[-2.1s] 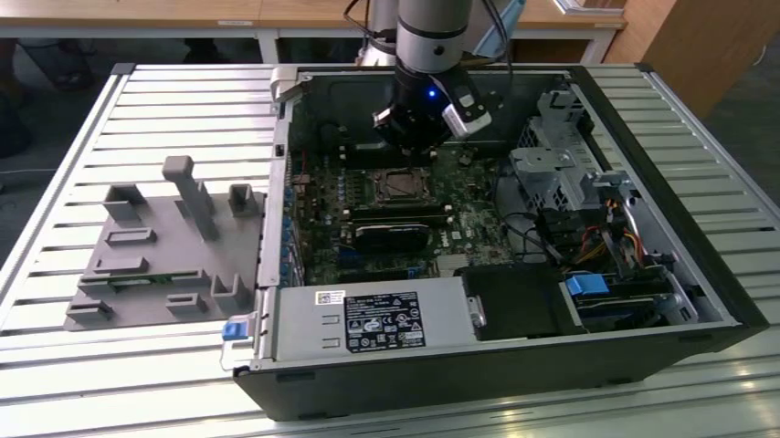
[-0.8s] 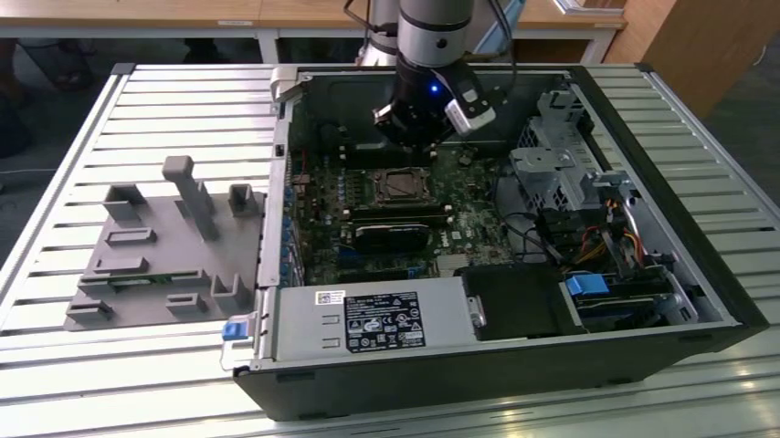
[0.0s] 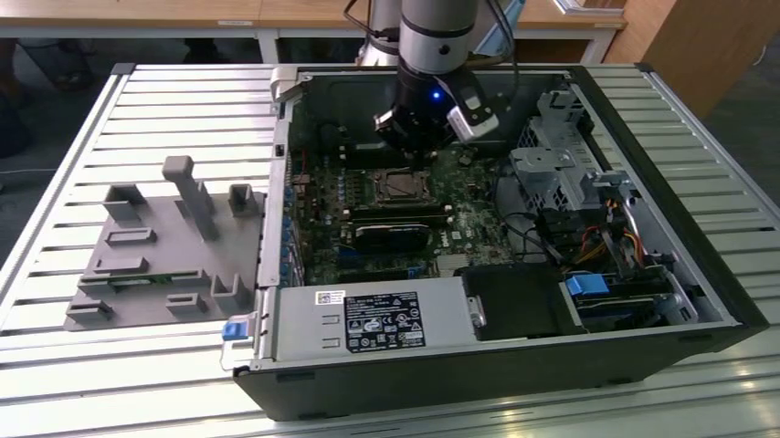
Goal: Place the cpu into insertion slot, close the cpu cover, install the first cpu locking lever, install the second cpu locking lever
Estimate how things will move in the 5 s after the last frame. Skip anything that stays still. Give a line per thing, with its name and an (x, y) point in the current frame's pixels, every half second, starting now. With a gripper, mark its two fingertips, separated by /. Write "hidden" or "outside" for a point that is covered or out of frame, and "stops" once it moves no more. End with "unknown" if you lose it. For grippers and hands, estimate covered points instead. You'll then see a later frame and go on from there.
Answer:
gripper: (416, 170)/(416, 170) (417, 171)/(417, 171) (418, 167)/(417, 167) (419, 171)/(418, 172) (418, 176)/(418, 176) (417, 180)/(417, 180) (418, 186)/(418, 186) (418, 189)/(418, 189) (416, 190)/(416, 190) (414, 193)/(414, 193) (406, 194)/(406, 194)

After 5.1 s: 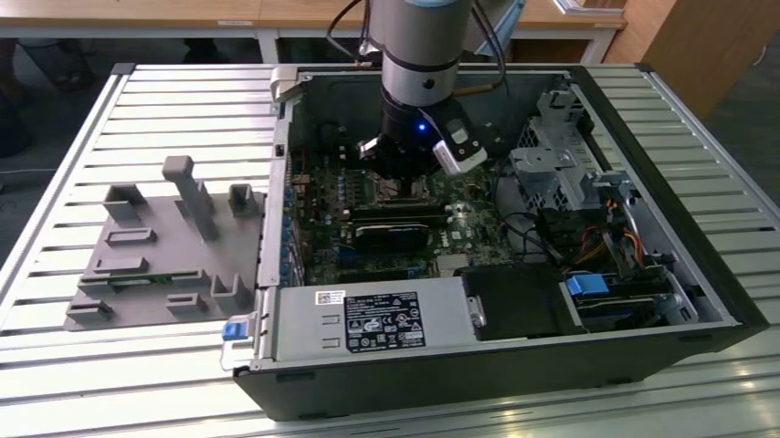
gripper: (405, 194)/(404, 194) (400, 198)/(400, 198) (399, 198)/(399, 198) (395, 198)/(395, 198) (392, 200)/(392, 200) (390, 203)/(390, 203) (389, 203)/(388, 203) (386, 203)/(385, 203) stops

